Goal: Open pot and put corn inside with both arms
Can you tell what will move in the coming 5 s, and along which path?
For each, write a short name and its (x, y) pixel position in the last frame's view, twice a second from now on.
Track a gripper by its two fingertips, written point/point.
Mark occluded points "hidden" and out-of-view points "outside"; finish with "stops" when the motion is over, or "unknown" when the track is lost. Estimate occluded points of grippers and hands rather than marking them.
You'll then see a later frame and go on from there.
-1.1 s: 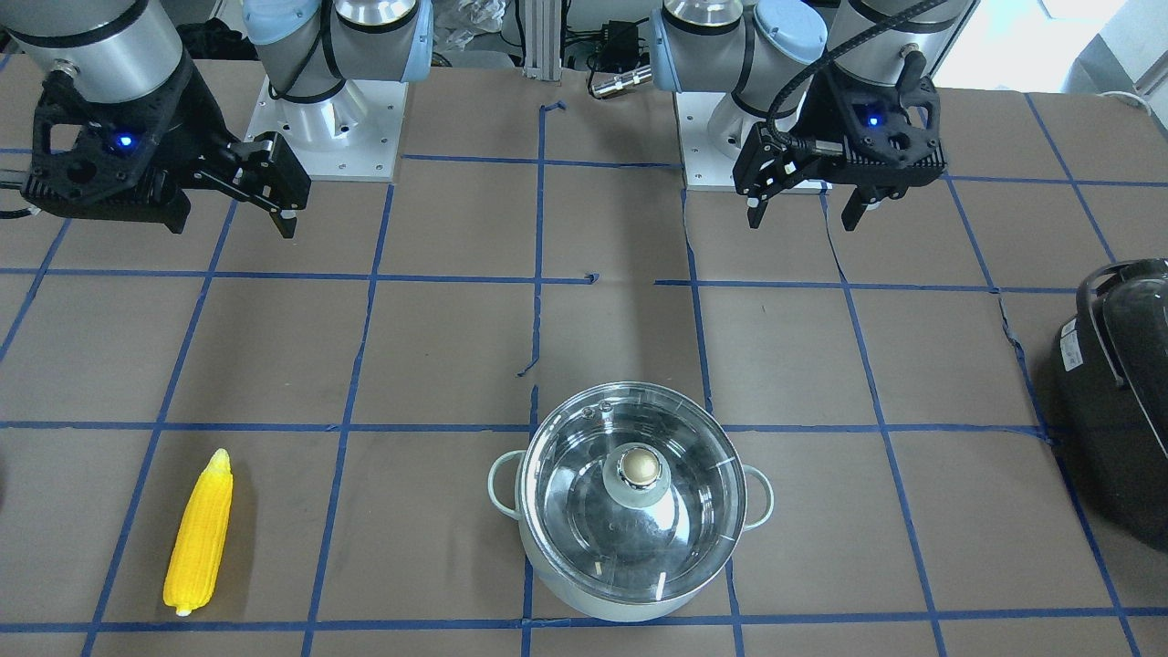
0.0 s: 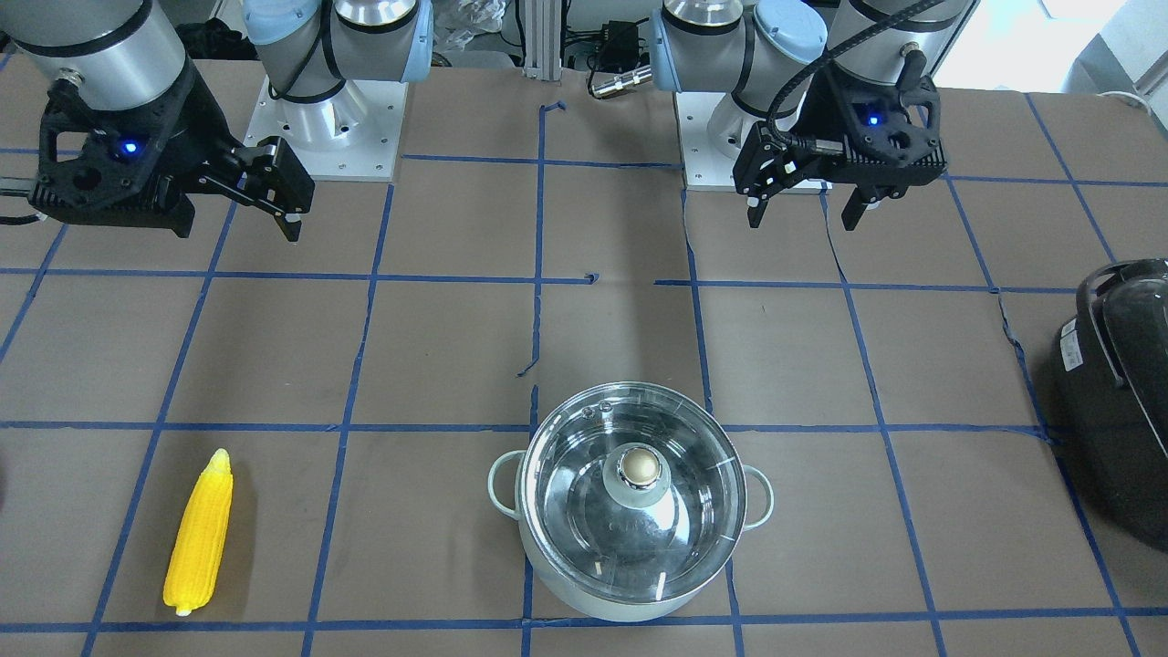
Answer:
yellow corn cob: (199, 533) (199, 533) (199, 533) (199, 533) (199, 533) (199, 533) (199, 533) (202, 533) (201, 535) (196, 540) (360, 505)
glass pot lid: (631, 489) (631, 489) (631, 489) (631, 489) (631, 489) (631, 489) (631, 489) (631, 489) (643, 492) (663, 496) (757, 479)
robot's left gripper: (840, 227)/(754, 226) (841, 227)/(755, 226) (841, 227)/(754, 226) (839, 228)/(753, 226) (836, 295)/(750, 299) (785, 425)/(696, 432) (704, 485)/(618, 493) (682, 480)/(601, 484) (665, 478)/(617, 481) (684, 476)/(637, 478) (828, 469)/(780, 470)
robot's right gripper: (295, 238)/(196, 235) (294, 238)/(195, 235) (292, 239)/(193, 235) (276, 249)/(177, 245) (230, 351)/(139, 342) (241, 447)/(161, 443) (254, 490)/(178, 492) (259, 511)/(186, 516) (236, 523)/(203, 525) (226, 526)/(190, 527) (371, 482)/(338, 481)

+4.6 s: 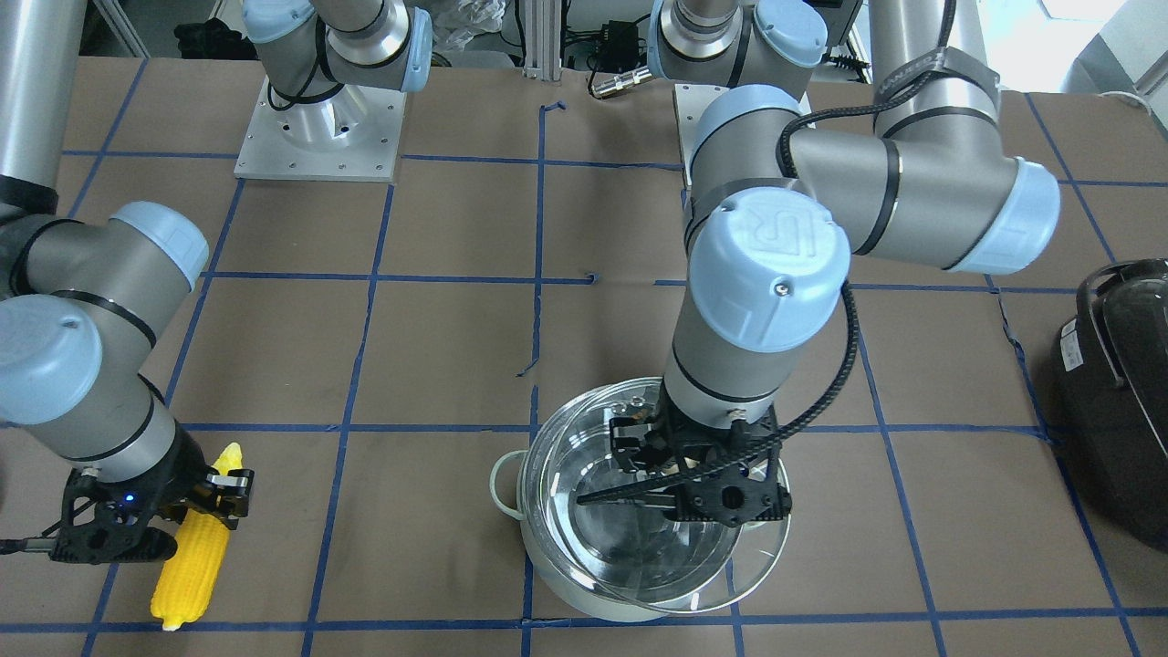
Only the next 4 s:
yellow corn cob: (195, 540) (388, 499) (580, 457) (646, 460) (656, 477) (653, 486) (651, 496) stops
glass pot lid: (666, 496) (772, 476) (878, 455) (898, 440) (887, 432) stops
robot's left gripper: (699, 477)/(652, 479) (851, 466)/(803, 466) (936, 443)/(892, 439) (926, 438)/(886, 435) (911, 419)/(874, 416) (908, 421)/(873, 420) (916, 429)/(879, 427) (947, 426)/(878, 424) (974, 387)/(894, 385)
robot's right gripper: (237, 523)/(200, 524) (402, 472)/(370, 470) (606, 423)/(576, 424) (667, 432)/(640, 435) (681, 433)/(623, 441) (636, 419)/(550, 425) (467, 372)/(370, 369) (323, 305)/(228, 298) (310, 264)/(215, 259)

